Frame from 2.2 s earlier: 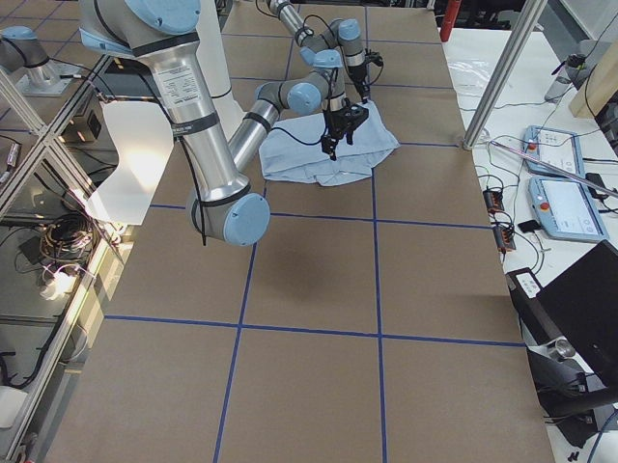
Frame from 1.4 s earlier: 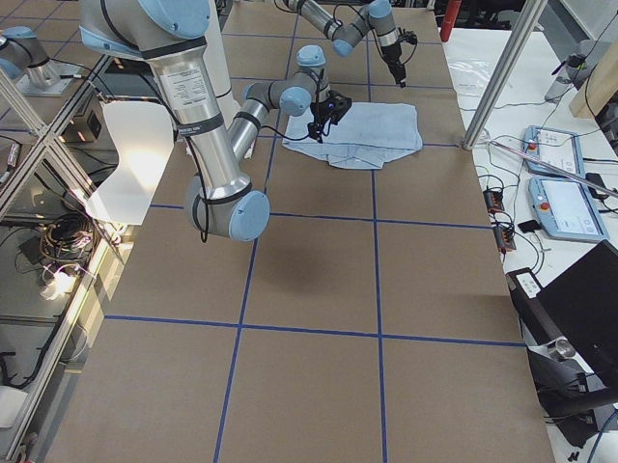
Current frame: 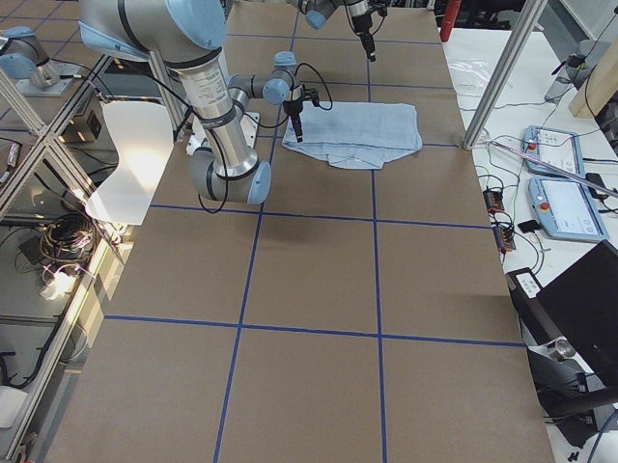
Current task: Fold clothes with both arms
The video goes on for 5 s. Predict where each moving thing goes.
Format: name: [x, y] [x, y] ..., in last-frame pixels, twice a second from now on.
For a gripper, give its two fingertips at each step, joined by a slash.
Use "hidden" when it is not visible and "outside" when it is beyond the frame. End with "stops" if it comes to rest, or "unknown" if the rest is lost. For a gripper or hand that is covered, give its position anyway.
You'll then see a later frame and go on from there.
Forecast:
robot's right gripper: [297, 129]/[300, 142] [294, 140]/[300, 150] [289, 155]/[295, 165] [296, 146]/[302, 156] [318, 132]/[323, 144] [327, 141]/[333, 152] [332, 161]/[339, 172] [333, 159]/[337, 172] [322, 143]/[313, 157] [306, 136]/[289, 146] [301, 135]/[283, 143]

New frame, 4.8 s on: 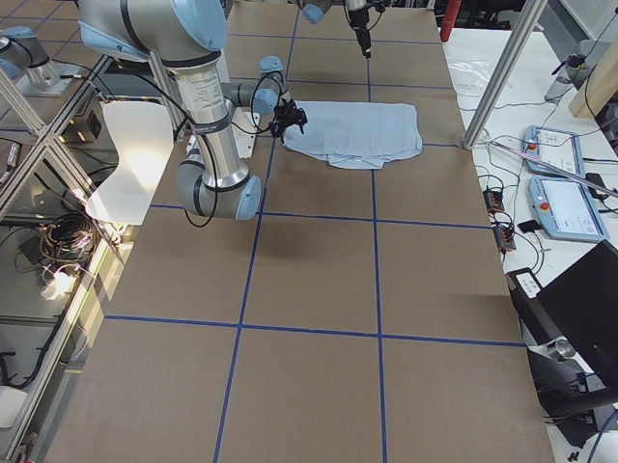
robot's left gripper: [366, 56]/[369, 59] [367, 56]/[370, 59] [367, 56]/[370, 59] [368, 55]/[371, 58] [368, 55]/[371, 58] [368, 55]/[371, 58] [368, 55]/[371, 58] [368, 55]/[371, 58] [368, 54]/[371, 57] [367, 54]/[371, 56] [355, 68]/[359, 70]
robot's right gripper: [302, 134]/[284, 143] [300, 136]/[282, 143] [297, 138]/[279, 145] [295, 139]/[278, 146] [294, 139]/[278, 146] [294, 137]/[278, 144] [294, 137]/[279, 144] [295, 138]/[280, 145] [294, 140]/[283, 145] [290, 140]/[290, 141] [287, 140]/[287, 140]

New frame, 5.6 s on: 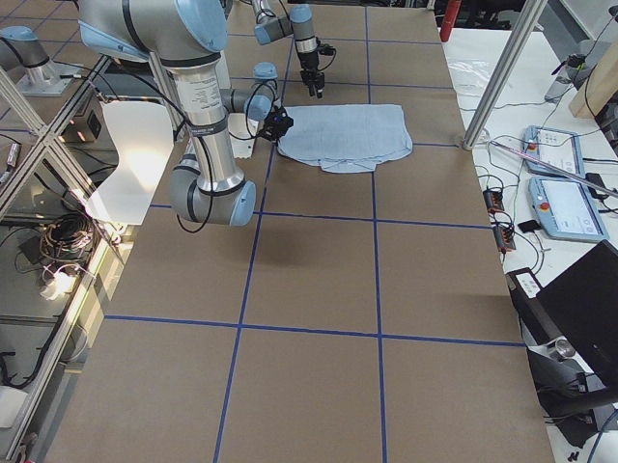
robot's left gripper: [314, 96]/[320, 98] [291, 104]/[299, 106] [279, 106]/[288, 108] [271, 107]/[281, 109] [269, 108]/[279, 111] [275, 108]/[283, 110] [275, 109]/[283, 111] [273, 110]/[281, 112] [274, 112]/[279, 113] [276, 110]/[276, 110] [273, 95]/[273, 95]
robot's right gripper: [278, 145]/[278, 146] [278, 146]/[278, 147] [279, 146]/[279, 146] [280, 144]/[280, 144] [280, 144]/[280, 144] [280, 145]/[280, 145] [279, 144]/[279, 144] [279, 144]/[279, 144] [279, 144]/[279, 144] [279, 143]/[279, 143] [270, 132]/[270, 132]

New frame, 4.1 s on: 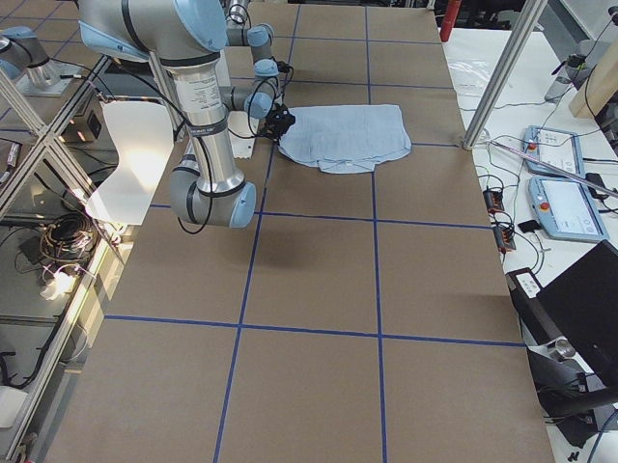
light blue shirt: [344, 137] [341, 136] [338, 134] [338, 133] [345, 135] [352, 136] [360, 136] stops
robot's left gripper: [275, 112]/[278, 113] [276, 109]/[276, 109] [272, 91]/[272, 91] [290, 77]/[290, 77] [326, 80]/[326, 80] [359, 90]/[359, 90] [384, 96]/[384, 96] [390, 100]/[390, 100] [394, 98]/[397, 98] [400, 86]/[403, 87] [387, 56]/[388, 58]
robot's right gripper: [279, 144]/[279, 144] [279, 142]/[278, 142] [271, 131]/[270, 131] [289, 124]/[289, 124] [326, 124]/[326, 125] [360, 128]/[360, 128] [384, 133]/[383, 133] [389, 137]/[388, 137] [396, 135]/[392, 138] [412, 135]/[399, 147] [407, 158]/[397, 174]

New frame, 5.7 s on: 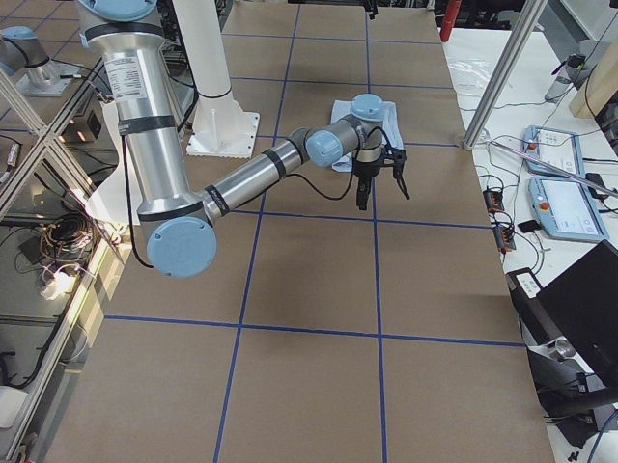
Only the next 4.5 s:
robot's left gripper: [375, 15]/[372, 19] outside/[363, 2] outside outside outside stops
robot's right gripper: [367, 188]/[363, 209] [350, 204]/[347, 227] [338, 235]/[339, 261] [333, 257]/[334, 287] [335, 259]/[336, 288] [334, 262]/[335, 292] [330, 268]/[329, 298] [330, 283]/[326, 314] stops

